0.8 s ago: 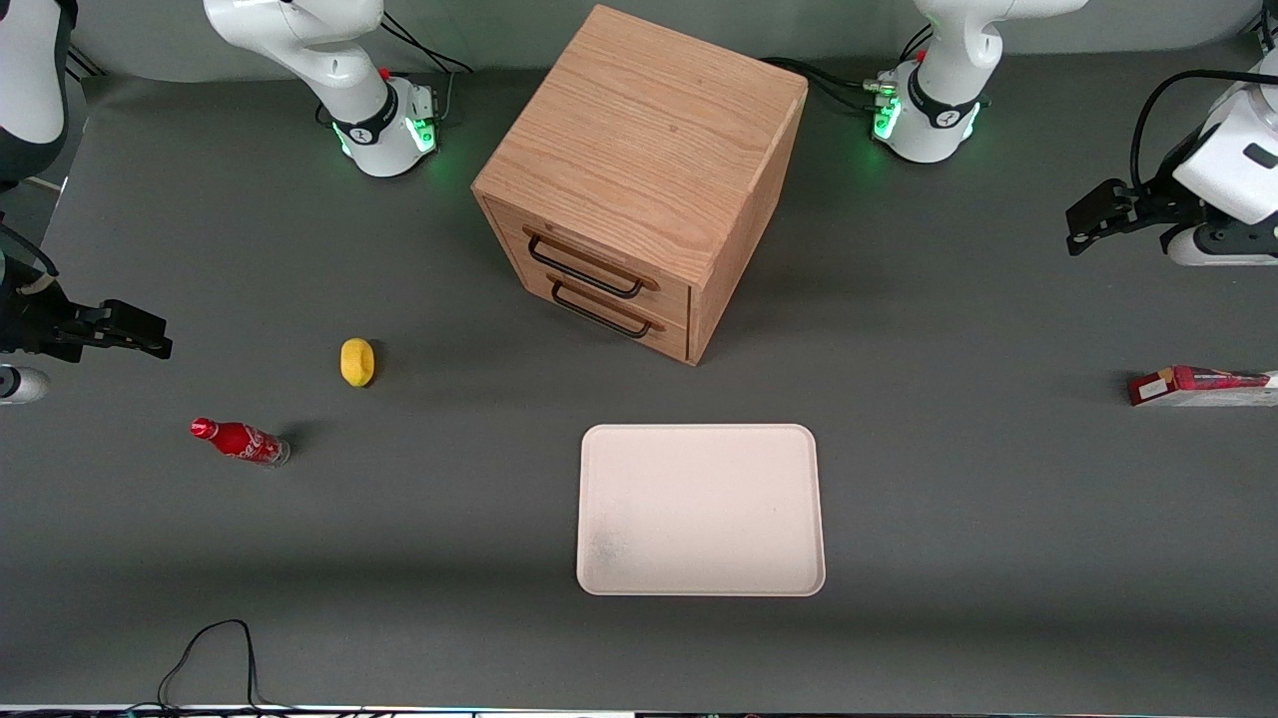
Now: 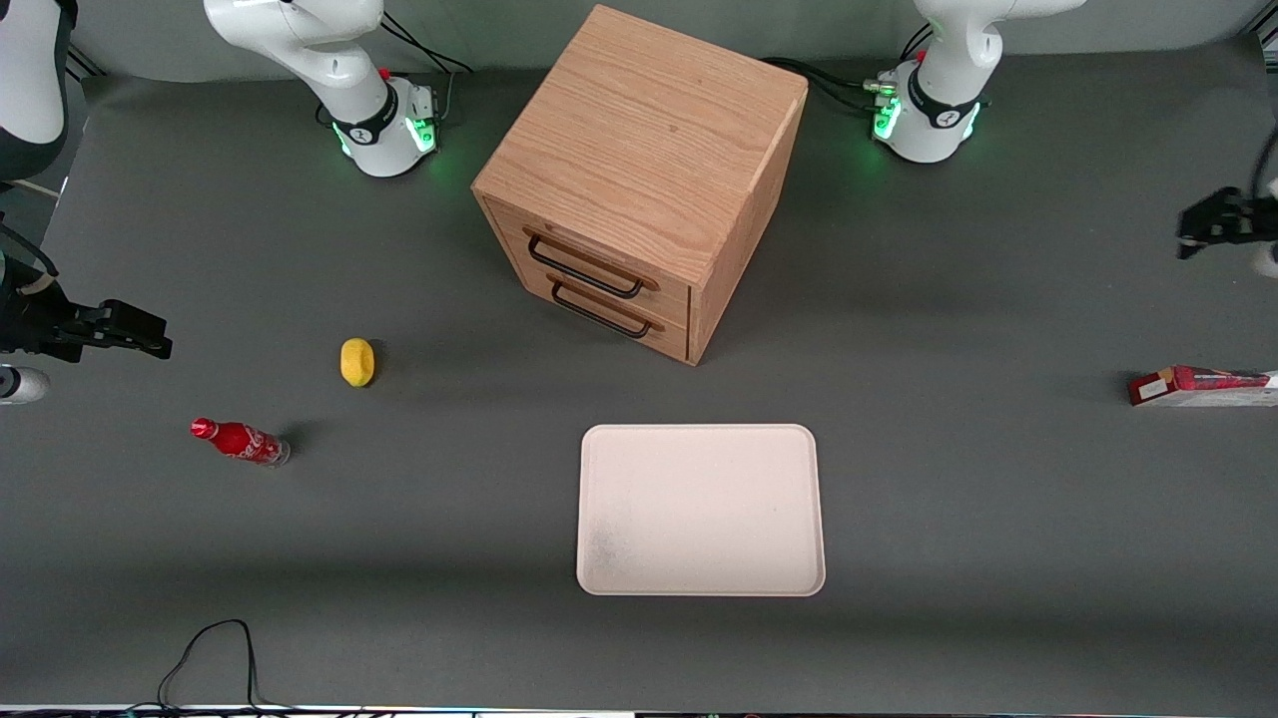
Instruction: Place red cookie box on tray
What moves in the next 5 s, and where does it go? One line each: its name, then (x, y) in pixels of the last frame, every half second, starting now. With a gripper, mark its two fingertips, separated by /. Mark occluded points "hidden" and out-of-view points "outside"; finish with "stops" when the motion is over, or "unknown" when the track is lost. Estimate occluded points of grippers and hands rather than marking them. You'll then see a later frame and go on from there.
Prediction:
red cookie box: (1206, 387) (1206, 387) (1206, 387) (1206, 387) (1206, 387) (1207, 386) (1208, 385) (1177, 379) (1135, 375) (1009, 420) (883, 465)
gripper: (1186, 254)/outside outside outside outside (1231, 352)/(1249, 405) (1228, 375)/(1234, 392) (1237, 379)/(1238, 381) (1234, 359)/(1236, 361) (1136, 374)/(1138, 375) (932, 411)/(935, 411) (807, 480)/(809, 480)

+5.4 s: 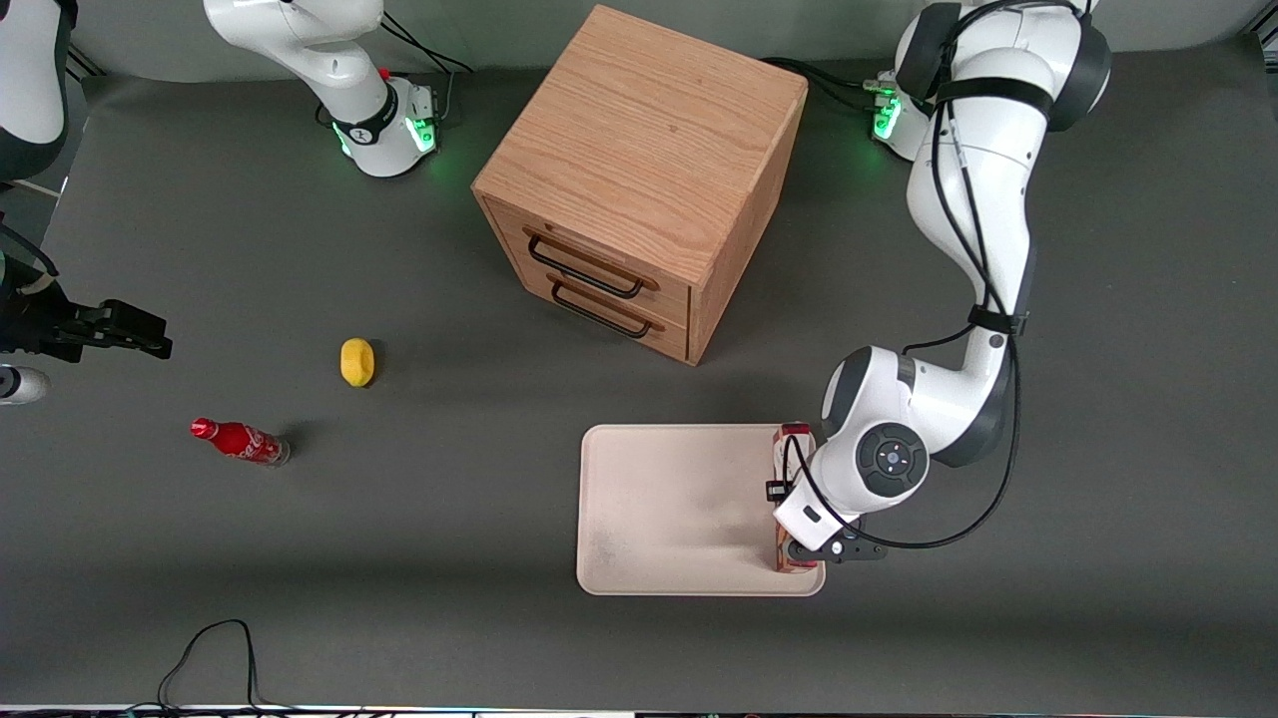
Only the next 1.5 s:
gripper: (795, 498)/(797, 498) (775, 501)/(822, 501) (927, 402)/(1001, 393) (1069, 304)/(1148, 295)

